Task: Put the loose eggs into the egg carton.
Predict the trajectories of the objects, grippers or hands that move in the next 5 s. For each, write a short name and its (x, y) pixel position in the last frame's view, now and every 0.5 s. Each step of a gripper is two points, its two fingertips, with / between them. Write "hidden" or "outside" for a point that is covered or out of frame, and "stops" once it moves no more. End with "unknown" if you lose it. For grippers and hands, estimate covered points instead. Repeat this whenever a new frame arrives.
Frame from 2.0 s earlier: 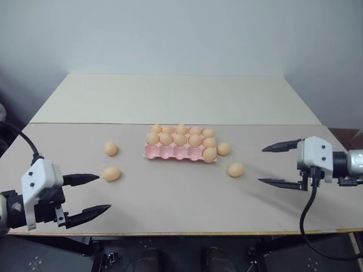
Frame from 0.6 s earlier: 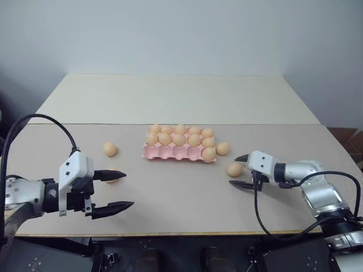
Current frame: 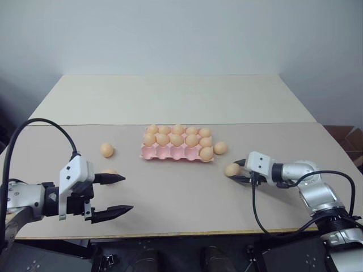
brown egg: (233, 170) (207, 138) (191, 145) (192, 151) (190, 152) (190, 152) (190, 152) (189, 152) (188, 152) (185, 152) hidden
brown egg: (221, 148) (220, 147) hidden (221, 148) (219, 148) (219, 147) (220, 148) (219, 147) (220, 147) (224, 134) (199, 138)
left gripper: (126, 178)/(134, 206) (125, 177)/(133, 205) (126, 177)/(134, 205) (129, 175)/(137, 202) (132, 170)/(140, 198) (133, 169)/(140, 197) (129, 168)/(136, 195) (128, 170)/(135, 198) (128, 171)/(135, 198) (129, 171)/(136, 198) (126, 173)/(134, 201)
right gripper: (233, 163)/(229, 177) (208, 130)/(204, 146) (191, 135)/(187, 153) (206, 133)/(200, 155) (256, 147)/(248, 171) (255, 138)/(243, 160) (233, 139)/(223, 158) (222, 138)/(214, 156) (219, 140)/(214, 153) (223, 127)/(217, 141) (198, 126)/(192, 144)

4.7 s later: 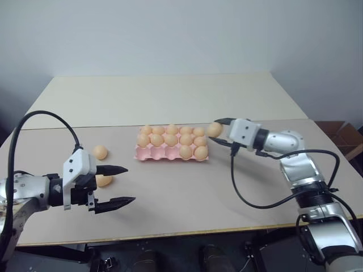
brown egg: (185, 152) hidden hidden (189, 152) (190, 153) stops
brown egg: (214, 130) (188, 143) (174, 152) (175, 153) (176, 153) stops
brown egg: (102, 179) (102, 179) (104, 178) (106, 177) (107, 177) (108, 177) (109, 176) (111, 175) (131, 160) (154, 147) (161, 148)
brown egg: (100, 152) (101, 152) (102, 151) (104, 151) (105, 150) (107, 149) (109, 149) (109, 149) (109, 149) (109, 149) hidden
left gripper: (129, 171)/(136, 198) (124, 175)/(133, 202) (121, 177)/(130, 204) (95, 181)/(109, 205) (69, 181)/(90, 200) (79, 175)/(100, 190) (106, 168)/(123, 180) (113, 168)/(126, 176) (135, 153)/(145, 160) (158, 140)/(166, 148) (153, 132)/(164, 143)
right gripper: (214, 121)/(208, 137) (187, 129)/(181, 148) (175, 129)/(169, 153) (208, 155)/(208, 183) (229, 174)/(232, 205) (230, 172)/(231, 203) (230, 169)/(229, 199) (230, 164)/(227, 194) (227, 164)/(223, 193) (227, 167)/(221, 195) (229, 169)/(221, 196)

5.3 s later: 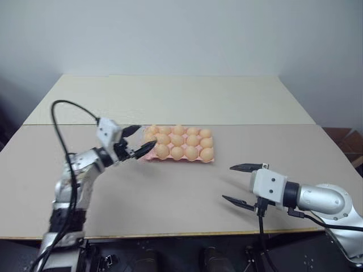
brown egg: hidden (111, 148) (111, 148) (110, 149) (110, 149) (109, 148) (116, 140) (144, 137) (151, 151) stops
left gripper: (141, 126)/(157, 141) (79, 163)/(104, 171) (74, 162)/(101, 166) (85, 136)/(112, 136) (96, 140)/(120, 141) (106, 141)/(121, 142) (119, 133)/(127, 134) (145, 124)/(155, 128) (146, 128)/(160, 136) (115, 142)/(132, 154) (102, 178)/(113, 200)
right gripper: (229, 168)/(222, 196) (223, 167)/(218, 194) (218, 167)/(214, 194) (217, 169)/(213, 197) (222, 169)/(217, 196) (224, 168)/(218, 195) (225, 167)/(219, 194) (226, 166)/(219, 192) (227, 168)/(220, 194) (229, 168)/(221, 194) (243, 168)/(238, 196)

